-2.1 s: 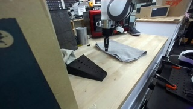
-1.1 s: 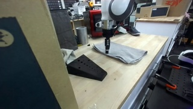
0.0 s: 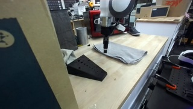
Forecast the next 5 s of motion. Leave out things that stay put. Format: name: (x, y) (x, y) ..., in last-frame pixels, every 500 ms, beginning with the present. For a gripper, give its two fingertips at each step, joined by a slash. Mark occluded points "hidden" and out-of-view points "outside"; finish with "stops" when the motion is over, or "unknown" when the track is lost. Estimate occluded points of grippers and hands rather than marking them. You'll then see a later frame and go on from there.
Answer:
gripper: (105, 49)/(105, 53) (105, 45)/(103, 50) (102, 42)/(97, 46) (102, 39)/(95, 42) (101, 41)/(94, 44) stops

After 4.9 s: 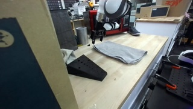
gripper: (101, 41)/(94, 44) (101, 41)/(94, 44) (101, 41)/(94, 44) (100, 42)/(93, 45) (99, 41)/(91, 43) (96, 44)/(89, 45) (94, 44)/(92, 44) (96, 45)/(94, 46) (97, 46)/(95, 46) (96, 45)/(95, 45) (101, 39)/(101, 39)

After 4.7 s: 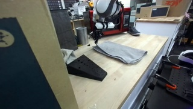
gripper: (96, 43)/(96, 43) (104, 39)/(104, 39) (109, 37)/(109, 37) (113, 34)/(113, 35) (117, 32)/(117, 33) (123, 29)/(122, 29) (124, 25)/(122, 28) (118, 26)/(113, 30) (114, 35)/(107, 38) (117, 37)/(112, 41) (126, 40)/(121, 43)

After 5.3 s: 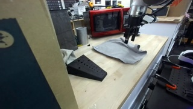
grey cloth: (121, 51) (121, 51) (121, 51) (121, 51) (121, 51) (121, 51) (121, 50) (122, 50) (125, 50) (127, 49) (128, 50)
gripper: (132, 41)/(126, 43) (142, 38)/(136, 40) (145, 39)/(141, 41) (143, 42)/(142, 46) (135, 41)/(135, 47) (135, 46)/(135, 50) (135, 47)/(135, 47) (144, 45)/(144, 45) (158, 39)/(158, 39) (157, 33)/(159, 36) (148, 31)/(149, 38)

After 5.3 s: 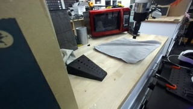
gripper: (136, 32)/(135, 38) (119, 47)/(117, 50) (116, 54)/(116, 54) (117, 57)/(117, 57) (112, 59)/(112, 59) (111, 58)/(110, 60) (114, 44)/(110, 49) (116, 35)/(112, 39) (117, 29)/(111, 31) (123, 22)/(115, 22) (124, 19)/(117, 18)

